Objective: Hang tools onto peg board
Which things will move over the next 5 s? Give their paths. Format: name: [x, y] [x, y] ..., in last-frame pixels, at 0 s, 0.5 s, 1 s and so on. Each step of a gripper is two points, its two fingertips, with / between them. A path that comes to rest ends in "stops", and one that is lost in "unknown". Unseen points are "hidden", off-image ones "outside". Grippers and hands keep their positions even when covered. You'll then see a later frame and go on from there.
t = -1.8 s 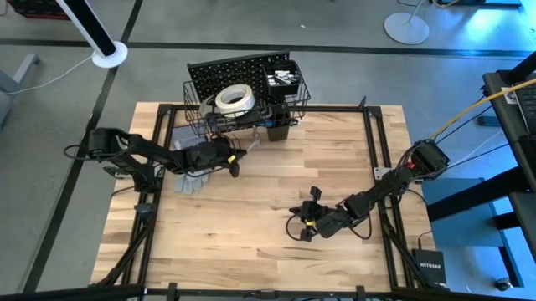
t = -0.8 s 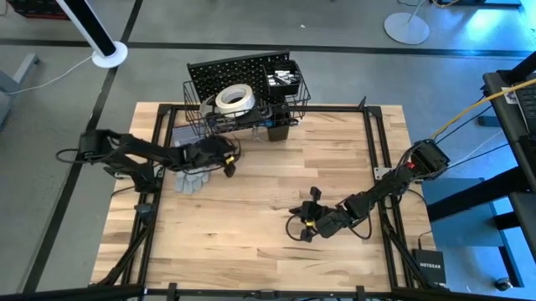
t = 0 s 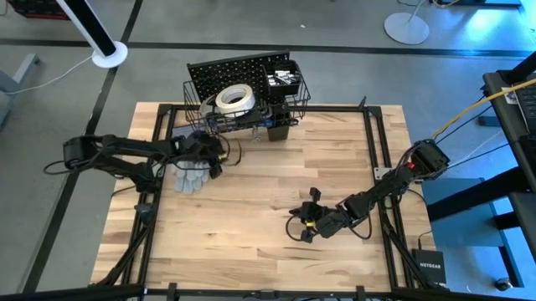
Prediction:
black-framed safety glasses: [228, 150] [226, 159] [231, 178] [236, 194] [240, 200] [242, 195] [242, 186] [243, 183] [245, 166] [240, 119] [235, 90]
robot's left gripper: [225, 154]/[227, 161] [224, 167]/[225, 173] [226, 186]/[226, 186] [238, 217]/[237, 218] [242, 215]/[242, 216] [246, 205]/[246, 206] [246, 198]/[245, 199] [245, 197]/[245, 199] [225, 189]/[222, 198] [220, 187]/[218, 195] [220, 187]/[218, 195]
robot's right gripper: [289, 212]/[290, 212] [290, 212]/[290, 212] [289, 214]/[289, 214] [274, 200]/[274, 200] [245, 196]/[245, 196] [265, 193]/[266, 191] [246, 204]/[247, 194] [244, 198]/[244, 197] [240, 190]/[240, 188] [238, 133]/[239, 131] [224, 90]/[225, 88]

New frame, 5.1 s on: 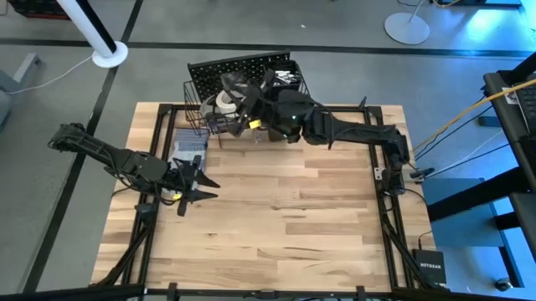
black-framed safety glasses: [234, 87] [250, 101] [258, 107] stops
robot's left gripper: [220, 188]/[218, 195] [220, 188]/[218, 195] [219, 185]/[218, 192] [205, 171]/[208, 177] [216, 184]/[216, 191] [213, 170]/[213, 171] [204, 170]/[204, 170] [206, 178]/[206, 178] stops
robot's right gripper: [224, 89]/[226, 85] [228, 97]/[236, 83] [250, 118]/[257, 101] [306, 150]/[310, 135] [312, 174]/[315, 163] [320, 168]/[320, 167] [330, 170]/[330, 170] [330, 177]/[330, 177] stops

